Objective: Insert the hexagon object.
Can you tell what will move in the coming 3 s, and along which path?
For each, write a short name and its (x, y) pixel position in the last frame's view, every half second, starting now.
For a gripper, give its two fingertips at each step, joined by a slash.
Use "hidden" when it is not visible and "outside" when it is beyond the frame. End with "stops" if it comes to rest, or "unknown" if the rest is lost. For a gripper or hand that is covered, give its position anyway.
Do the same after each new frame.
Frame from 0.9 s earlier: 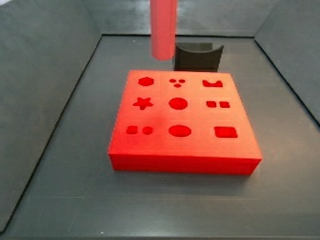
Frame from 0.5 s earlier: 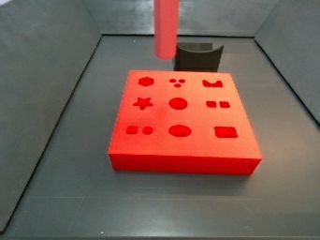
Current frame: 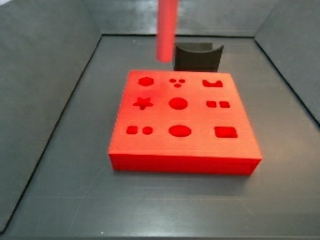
red hexagonal peg: (167, 18) (154, 29) (153, 36) (148, 39) (143, 42) (143, 45) (143, 56)
robot gripper: outside (143, 8)/(167, 7) (142, 18)/(164, 15) (137, 21)/(159, 17) (132, 23)/(153, 19) (132, 26)/(153, 23) (133, 39)/(153, 35)

